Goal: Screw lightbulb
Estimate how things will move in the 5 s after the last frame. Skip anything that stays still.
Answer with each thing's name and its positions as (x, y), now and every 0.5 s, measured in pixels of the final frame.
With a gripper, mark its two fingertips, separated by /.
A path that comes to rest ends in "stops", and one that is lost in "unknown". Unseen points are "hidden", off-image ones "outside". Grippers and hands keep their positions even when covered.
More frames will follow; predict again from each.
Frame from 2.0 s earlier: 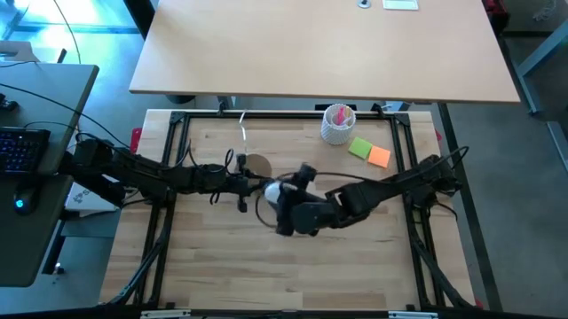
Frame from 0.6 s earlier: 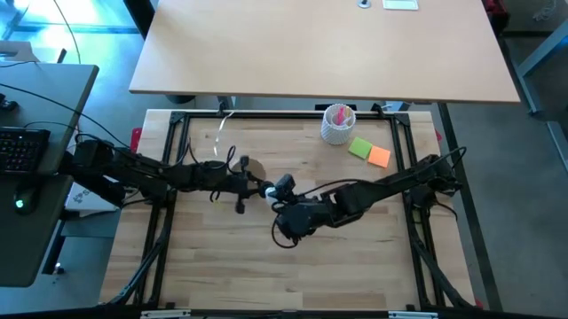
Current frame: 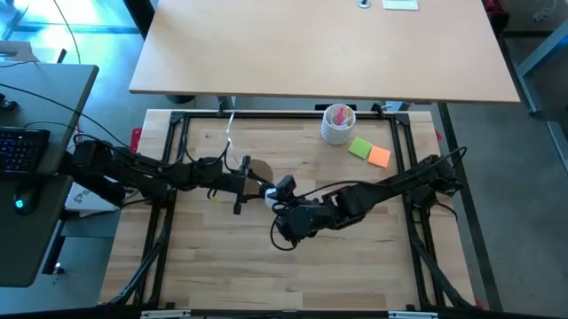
robot's right gripper: (274, 209)/(269, 194) (276, 206)/(267, 197) (271, 212)/(264, 197) (274, 207)/(278, 184) (271, 201)/(279, 182) (276, 205)/(273, 187) (280, 215)/(273, 201) (278, 210)/(276, 193) (277, 202)/(276, 185) (278, 204)/(276, 186) (281, 209)/(273, 195)

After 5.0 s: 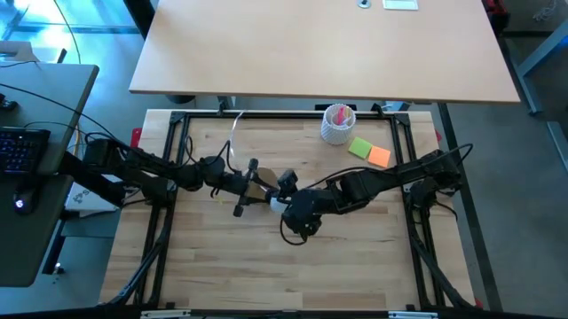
white light bulb: (280, 202) (287, 200) (298, 212) (319, 205) (330, 195) (331, 193) (331, 193) (325, 184) (302, 175) (290, 174) (292, 178)
lamp with round wooden base: (264, 186) (254, 191) (263, 183) (288, 158) (291, 153) (291, 153) (290, 154) (291, 159) (290, 166) (287, 168) (284, 167)
robot's left gripper: (275, 192)/(272, 202) (275, 191)/(273, 200) (275, 189)/(274, 194) (277, 189)/(277, 191) (309, 186)/(304, 194) (320, 171)/(311, 184) (316, 174)/(310, 183) (312, 170)/(308, 177) (299, 168)/(297, 176) (294, 167)/(295, 176) (291, 167)/(291, 175)
robot's right gripper: (281, 209)/(273, 195) (274, 210)/(273, 186) (298, 207)/(310, 188) (322, 226)/(335, 210) (343, 232)/(358, 222) (338, 236)/(352, 226) (336, 235)/(350, 225) (334, 234)/(347, 223) (321, 238)/(332, 221) (291, 205)/(304, 185) (300, 196)/(309, 175)

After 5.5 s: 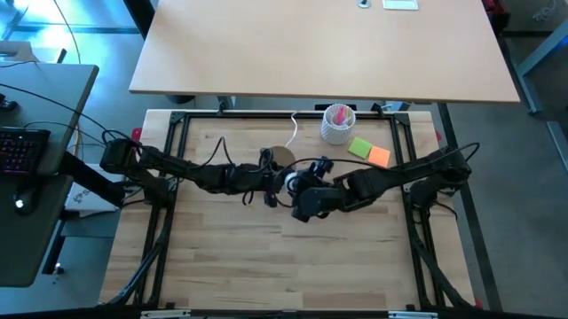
white light bulb: (294, 183) (296, 194) (298, 196) (300, 196) stops
lamp with round wooden base: (281, 166) (282, 172) (278, 173) (274, 173) (269, 174) stops
robot's left gripper: (291, 169)/(292, 177) (294, 182)/(293, 190) stops
robot's right gripper: (289, 191)/(298, 172) (297, 206)/(291, 190) (281, 212)/(282, 188) (303, 200)/(317, 183) (296, 205)/(310, 189) (302, 204)/(303, 186) (300, 208)/(300, 187) (307, 203)/(319, 183) (301, 209)/(316, 195) (298, 202)/(310, 187) (305, 200)/(303, 184)

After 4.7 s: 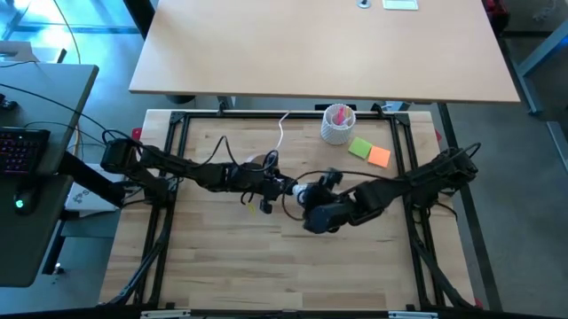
robot's right gripper: (300, 201)/(307, 185) (305, 199)/(302, 184) (300, 202)/(309, 180) (325, 224)/(339, 208) (305, 214)/(319, 201) (300, 204)/(314, 190) (303, 206)/(307, 190) (305, 211)/(305, 195) (304, 215)/(313, 194) (299, 209)/(310, 195) (302, 209)/(306, 193)

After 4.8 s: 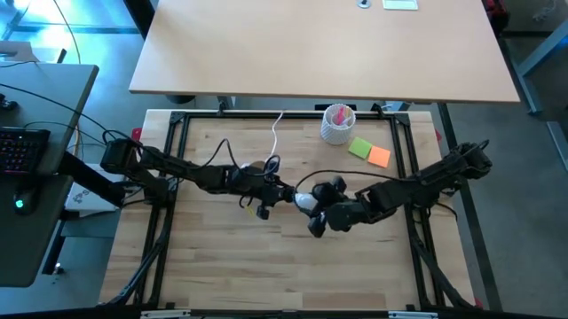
white light bulb: (305, 201) (305, 203) (304, 208) (307, 211) (322, 217) (321, 209) (333, 204) stops
lamp with round wooden base: (262, 180) (261, 181) (260, 182) (265, 179) (288, 164) (280, 148) (276, 140) stops
robot's left gripper: (292, 188)/(290, 196) (292, 191)/(290, 199) (291, 191)/(289, 199) (291, 186)/(290, 194) (297, 158)/(296, 167) (287, 130)/(288, 141) (268, 120)/(270, 130) (265, 137)/(267, 147) (258, 149)/(260, 159) stops
robot's right gripper: (300, 208)/(308, 195) (304, 210)/(302, 195) (303, 218)/(303, 201) (310, 219)/(312, 205) (320, 224)/(325, 214) (319, 212)/(324, 204) (328, 207)/(335, 200) (330, 207)/(337, 200) (329, 211)/(338, 201) (332, 208)/(342, 198) (331, 210)/(342, 199)

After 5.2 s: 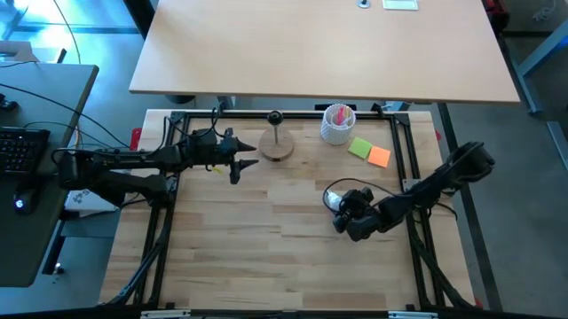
white light bulb: (335, 200) (335, 200) (330, 202) (324, 204) (329, 204) (333, 203) (328, 204) (323, 205) (327, 205) stops
robot's left gripper: (256, 149)/(258, 160) (256, 149)/(258, 160) (259, 144)/(261, 156) (255, 148)/(257, 159) (231, 145)/(234, 156) (221, 151)/(223, 162) (223, 160)/(224, 171) (224, 162)/(225, 173) (224, 166)/(225, 178) (224, 174)/(224, 186) (224, 174)/(224, 186)
robot's right gripper: (330, 209)/(341, 198) (331, 202)/(342, 189) (349, 173)/(356, 162) (343, 171)/(344, 168) (349, 173)/(349, 172) (354, 183)/(354, 182) (355, 186)/(354, 185) (353, 177)/(353, 176) stops

